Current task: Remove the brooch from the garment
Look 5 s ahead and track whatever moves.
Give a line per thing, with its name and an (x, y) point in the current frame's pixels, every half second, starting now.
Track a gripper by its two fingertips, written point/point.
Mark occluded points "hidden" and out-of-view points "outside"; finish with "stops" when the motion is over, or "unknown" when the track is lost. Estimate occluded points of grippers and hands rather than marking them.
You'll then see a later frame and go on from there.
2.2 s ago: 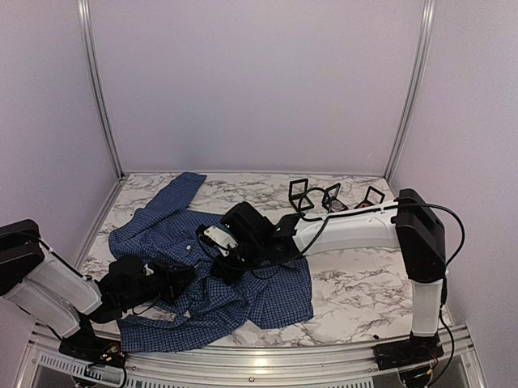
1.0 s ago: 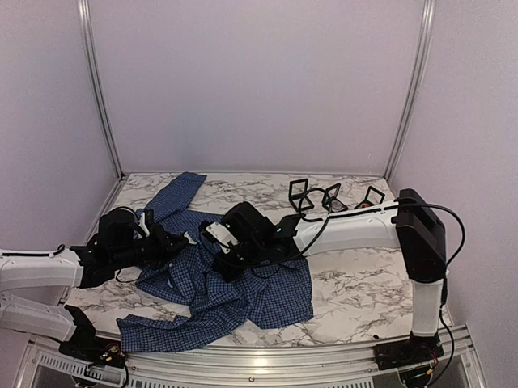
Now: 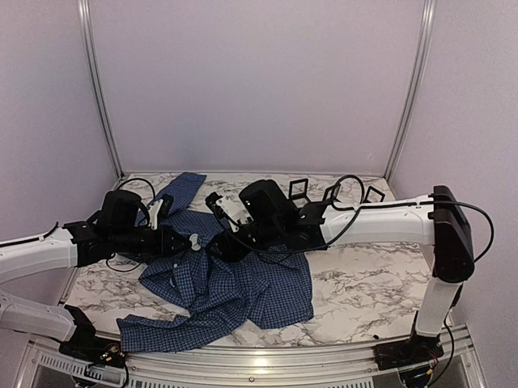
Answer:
round brooch: (195, 242) (197, 246) (197, 251) (198, 253) (200, 257) (201, 260) stops
left gripper: (192, 244)/(191, 242) (193, 249)/(193, 246) (195, 251)/(194, 248) (196, 250)/(194, 247) (197, 253)/(196, 251) (197, 257)/(197, 254) (198, 259)/(197, 257) stops
right gripper: (207, 248)/(210, 252) (206, 249)/(210, 253) (208, 249)/(213, 254) (209, 251)/(214, 257) (210, 254)/(216, 261) stops

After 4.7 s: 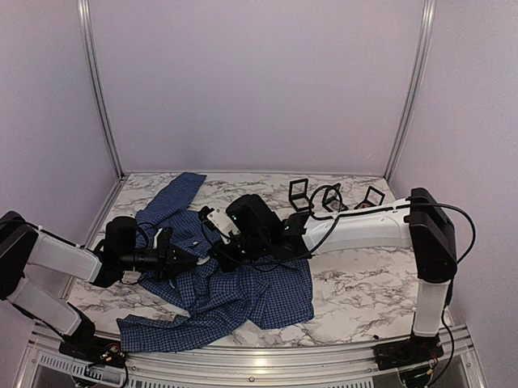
round brooch: (203, 260) (203, 260) (204, 260) (201, 256) (187, 245) (176, 232) (168, 220) (178, 217) (187, 217) (191, 219) (192, 220)
left gripper: (200, 261)/(199, 259) (200, 262)/(199, 259) (201, 261)/(200, 258) (198, 256)/(198, 253) (185, 245)/(184, 243) (174, 234)/(174, 232) (166, 224)/(166, 221) (176, 221)/(176, 219) (185, 221)/(184, 219) (188, 223)/(187, 220) (190, 224)/(189, 222)
right gripper: (211, 255)/(218, 264) (211, 255)/(218, 264) (211, 255)/(218, 264) (211, 255)/(218, 264) (198, 253)/(205, 262) (189, 250)/(195, 257) (183, 246)/(187, 251) (194, 228)/(196, 232) (197, 214)/(198, 218) (197, 218)/(198, 220) (198, 219)/(198, 221)

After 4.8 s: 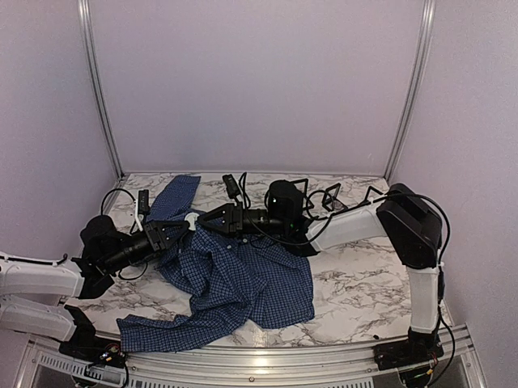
round brooch: (192, 220) (194, 220) (195, 221) (196, 220) (197, 220) (198, 224) (198, 227) (197, 228) (196, 230) (195, 231) (193, 235)
left gripper: (189, 224)/(189, 221) (191, 224)/(190, 222) (193, 225)/(192, 222) (194, 225)/(193, 222) (195, 224)/(194, 221) (196, 228)/(195, 225) (195, 230)/(195, 228) (195, 232)/(194, 229) (194, 232)/(193, 230) (193, 233)/(192, 231) (191, 237)/(190, 234)
right gripper: (197, 218)/(198, 221) (198, 220)/(199, 222) (198, 221)/(199, 223) (199, 221)/(200, 223) (201, 221)/(202, 223) (201, 225)/(202, 227) (202, 226)/(204, 229) (207, 223)/(208, 227) (206, 227)/(207, 231) (201, 236)/(203, 239) (202, 234)/(204, 238)

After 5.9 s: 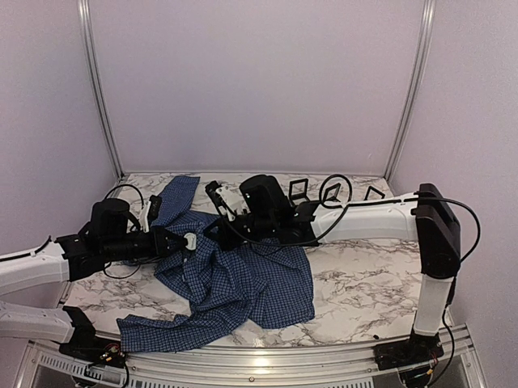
round brooch: (190, 241) (188, 229) (194, 209) (206, 196) (212, 193) stops
left gripper: (188, 242)/(187, 240) (186, 230)/(185, 228) (191, 210)/(190, 208) (203, 198)/(202, 196) (209, 195)/(208, 194) stops
right gripper: (203, 231)/(206, 235) (201, 231)/(204, 235) (208, 207)/(209, 210) (212, 203)/(213, 206) (213, 196)/(213, 198) stops

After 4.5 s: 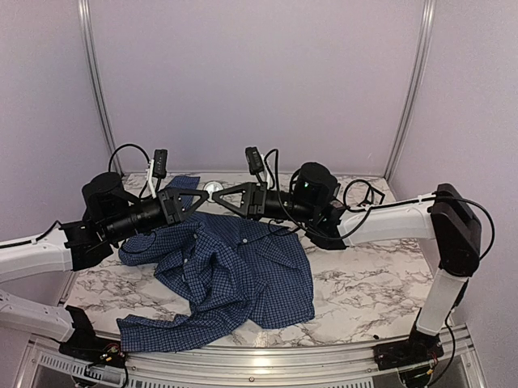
round brooch: (214, 191) (213, 190) (212, 189) (211, 188) (210, 188) (205, 188) (203, 183) (202, 152) (216, 157) (215, 164) (215, 171)
left gripper: (209, 194)/(208, 192) (208, 193)/(208, 191) (208, 192)/(207, 191) (207, 192)/(206, 190) (206, 192)/(206, 191) (202, 192)/(201, 190) (200, 186)/(199, 184) (198, 157)/(197, 154) (211, 161)/(209, 158) (211, 169)/(208, 166) (210, 177)/(207, 174)
right gripper: (212, 194)/(213, 196) (212, 193)/(212, 196) (211, 192)/(211, 195) (210, 192)/(211, 194) (212, 190)/(213, 192) (221, 178)/(221, 180) (223, 174)/(223, 177) (229, 163)/(229, 166) (236, 144)/(236, 147) (227, 150)/(227, 154) (219, 157)/(219, 160)

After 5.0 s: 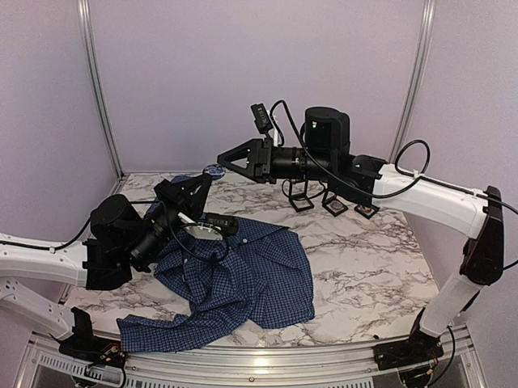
round brooch: (215, 171) (215, 172) (215, 173) (215, 174) (240, 184) (266, 194) (292, 197) (296, 197) stops
left gripper: (210, 178)/(207, 175) (211, 182)/(208, 173) (213, 187)/(208, 170) (214, 191)/(209, 168) (210, 185)/(199, 173) (206, 179)/(188, 177) (199, 177)/(183, 177) (201, 185)/(181, 181) (203, 194)/(179, 184) (207, 196)/(181, 186) (207, 196)/(181, 186)
right gripper: (218, 158)/(218, 161) (218, 161)/(218, 164) (218, 164)/(218, 168) (219, 168)/(219, 171) (243, 179)/(244, 182) (269, 190)/(270, 193) (295, 194)/(296, 197) (298, 194)/(299, 197) stops

